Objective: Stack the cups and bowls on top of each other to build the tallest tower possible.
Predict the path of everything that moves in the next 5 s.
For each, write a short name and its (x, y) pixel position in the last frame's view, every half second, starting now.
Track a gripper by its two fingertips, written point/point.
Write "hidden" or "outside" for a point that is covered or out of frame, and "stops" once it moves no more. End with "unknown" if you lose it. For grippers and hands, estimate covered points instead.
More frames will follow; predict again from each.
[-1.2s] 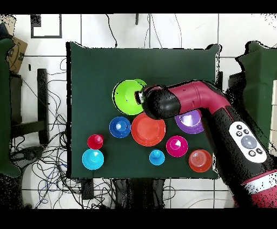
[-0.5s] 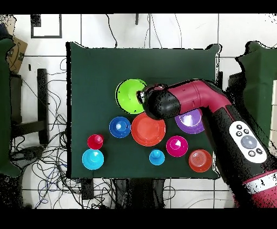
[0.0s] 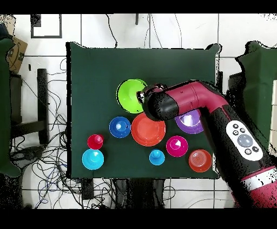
large green bowl: (133, 96) (129, 96) (127, 96) (130, 94) (131, 92) (132, 94) (132, 96) stops
gripper: (148, 88)/(148, 88) (142, 88)/(142, 88) (140, 88)/(140, 88) (144, 84)/(144, 84) (145, 81)/(145, 81) (144, 85)/(144, 85) (144, 86)/(144, 86) stops

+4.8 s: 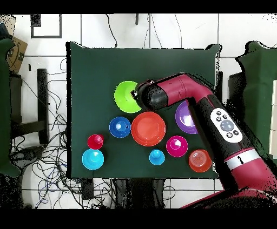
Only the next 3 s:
large green bowl: (130, 97) (130, 97) (131, 96) (131, 94) (132, 92) (134, 90) (135, 89)
gripper: (142, 87)/(142, 87) (142, 87)/(142, 87) (143, 87)/(143, 87) (144, 84)/(144, 84) (146, 83)/(146, 83) (148, 81)/(148, 81) (149, 81)/(149, 81)

